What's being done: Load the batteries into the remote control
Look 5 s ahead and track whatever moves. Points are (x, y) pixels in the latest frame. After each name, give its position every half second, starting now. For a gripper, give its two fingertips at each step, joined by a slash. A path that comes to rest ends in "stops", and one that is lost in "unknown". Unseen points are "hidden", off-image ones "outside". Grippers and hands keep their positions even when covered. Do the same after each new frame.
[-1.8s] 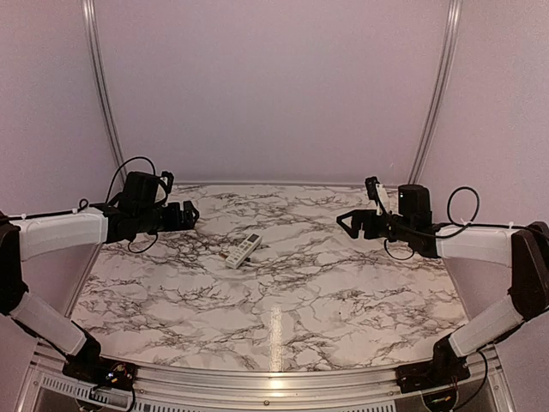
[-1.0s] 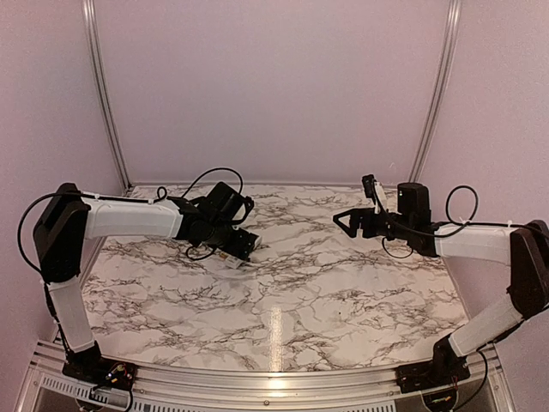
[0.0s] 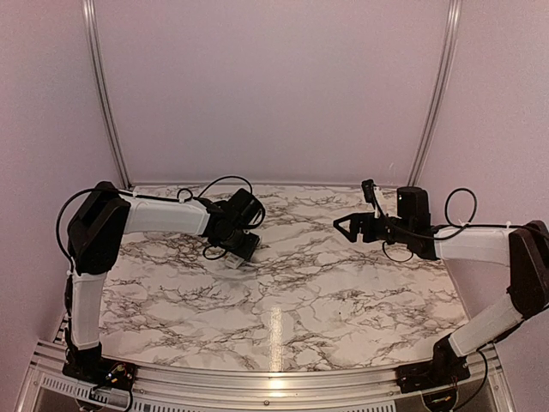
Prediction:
white remote control: (244, 251) (242, 250) (249, 233) (259, 219) (274, 228) (288, 234) (292, 237) (292, 239) (291, 238) (294, 234) (295, 232)
robot's left gripper: (235, 243)/(251, 251) (234, 248)/(245, 253) (236, 245)/(247, 249) (255, 221)/(264, 225) (270, 230)/(272, 235) (283, 236)/(285, 243) (286, 239)/(288, 247) (283, 233)/(289, 247) (254, 206)/(271, 229) (264, 231)/(278, 259) (270, 242)/(274, 249)
robot's right gripper: (334, 224)/(354, 221) (333, 224)/(353, 222) (333, 225)/(352, 222) (333, 218)/(348, 210) (325, 221)/(323, 205) (311, 230)/(305, 220) (307, 225)/(303, 220) (304, 226)/(301, 223) (303, 223)/(303, 222) (306, 219)/(306, 221) (305, 219)/(305, 221)

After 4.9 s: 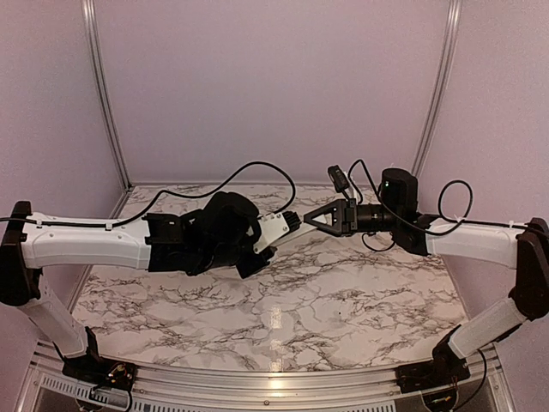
white remote control: (294, 234) (296, 224) (303, 216) (311, 215) (311, 214) (308, 217) (306, 221) (309, 216) (312, 213) (314, 211) (317, 210)
robot's left gripper: (269, 239)/(275, 251) (274, 245)/(278, 252) (288, 240)/(289, 246) (297, 241)/(298, 246) (297, 238)/(298, 244) (278, 226)/(290, 235) (288, 233)/(300, 231) (288, 234)/(295, 229) stops
robot's right gripper: (305, 219)/(305, 221) (310, 217)/(309, 216) (317, 222)/(310, 208) (314, 217)/(306, 208) (310, 205)/(308, 202) (305, 204)/(305, 202) (305, 214)/(306, 214) (309, 207)/(310, 207) (314, 202)/(315, 203) (318, 198)/(318, 200) (322, 196)/(322, 197)

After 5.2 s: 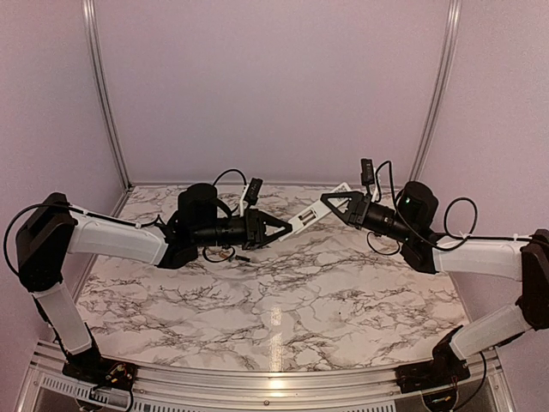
white remote control: (319, 209) (325, 209) (329, 219) (326, 227) (323, 235) (323, 243) (324, 246) (325, 248) (325, 248) (324, 251) (319, 260)
white battery cover: (288, 229) (286, 237) (258, 284) (251, 307) (254, 312) stops
black battery: (243, 258) (243, 258) (243, 258) hidden hidden hidden (243, 258) (243, 258) (243, 258) hidden (252, 218)
robot's left gripper: (290, 230)/(291, 229) (286, 237)/(287, 236) (260, 287)/(260, 287) (253, 306)/(255, 306) (242, 297)/(256, 300) (237, 233)/(254, 248) (232, 238)/(240, 254) (240, 250)/(243, 259) (244, 258)/(245, 264) (257, 259)/(258, 261) (253, 225)/(255, 226)
robot's right gripper: (323, 196)/(324, 198) (328, 198)/(329, 199) (330, 208)/(331, 209) (326, 216)/(327, 217) (322, 225)/(323, 226) (322, 232)/(323, 233) (324, 237)/(325, 237) (324, 238)/(325, 238) (324, 237)/(325, 237) (325, 238)/(326, 239) (321, 249)/(322, 250)

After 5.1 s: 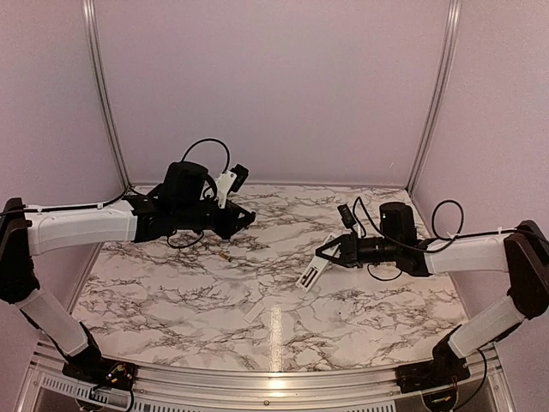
white remote control: (317, 263) (306, 278) (303, 276) (303, 276) (302, 278) (302, 278) (302, 278) (302, 281) (301, 287) (297, 297) (293, 298)
black battery: (252, 218) (282, 269) (295, 284) (294, 286) (294, 287) (293, 288) (291, 290) (292, 293) (294, 300) (291, 313) (288, 315)
robot's left gripper: (251, 218)/(254, 219) (280, 267)/(282, 269) (296, 277)/(298, 279) (294, 276)/(297, 278) (293, 277)/(296, 280) (286, 275)/(294, 282) (281, 277)/(295, 289) (267, 254)/(291, 279) (276, 270)/(283, 298) (283, 295)/(284, 310) (285, 300)/(285, 312)
robot's right gripper: (316, 252)/(318, 254) (304, 267)/(307, 269) (301, 263)/(303, 265) (300, 264)/(302, 266) (299, 264)/(300, 266) (299, 265)/(301, 267) (299, 266)/(301, 268) (298, 269)/(300, 271) (298, 275)/(300, 276) (291, 289)/(294, 290) (287, 290)/(289, 291)

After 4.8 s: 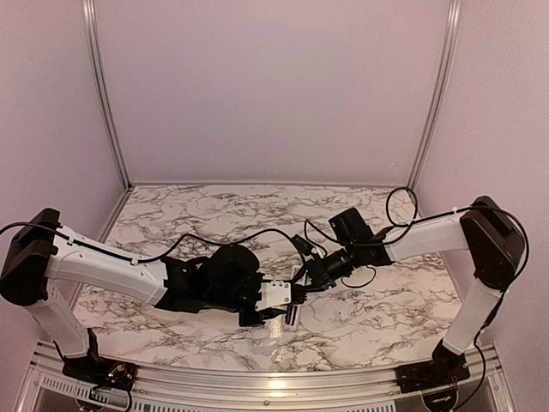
white remote control: (294, 298) (292, 299) (292, 299) (292, 300) (294, 302) (294, 303) (295, 302) (290, 298) (291, 289) (293, 275) (295, 251)
black battery: (289, 314) (287, 316) (287, 316) (287, 318) (290, 319) (291, 321) (291, 319) hidden hidden (285, 292) (285, 269)
robot's left gripper: (285, 301)/(286, 313) (286, 301)/(286, 312) (288, 302)/(288, 311) (288, 308)/(288, 312) (290, 311)/(290, 314) (292, 313)/(291, 316) (292, 311)/(292, 314) (288, 304)/(288, 312) (275, 275)/(280, 293) (238, 232)/(268, 261) (264, 245)/(284, 263)
robot's right gripper: (288, 289)/(290, 290) (285, 291)/(287, 292) (285, 292)/(287, 293) (286, 293)/(288, 294) (287, 295)/(290, 296) (288, 296)/(290, 297) (288, 294)/(291, 295) (286, 289)/(288, 290) (285, 291)/(287, 292) (288, 260)/(290, 261) (290, 241)/(292, 241)

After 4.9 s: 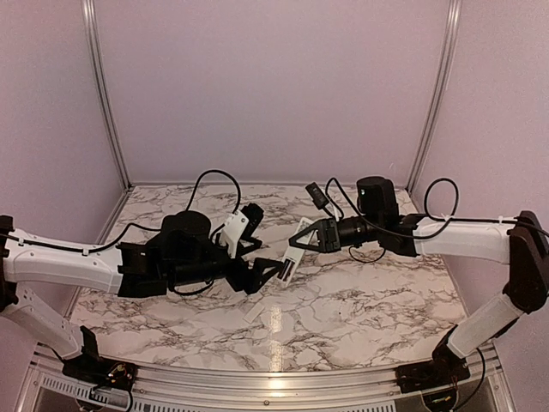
white remote control: (295, 251) (296, 251) (297, 250) (303, 251) (311, 251) stops
black battery: (285, 269) (285, 268) (286, 267) (291, 267) (299, 267) stops
robot's left gripper: (260, 244)/(281, 265) (273, 255)/(286, 266) (279, 259)/(286, 265) (266, 247)/(284, 261) (217, 221)/(239, 222) (208, 243)/(228, 238) (213, 247)/(231, 243) (215, 252)/(229, 248) (215, 257)/(229, 255) (216, 259)/(228, 257) (220, 259)/(223, 259)
robot's right gripper: (291, 242)/(292, 241) (292, 240)/(293, 240) (292, 240)/(293, 239) (299, 240)/(300, 240) (309, 241)/(310, 242) stops

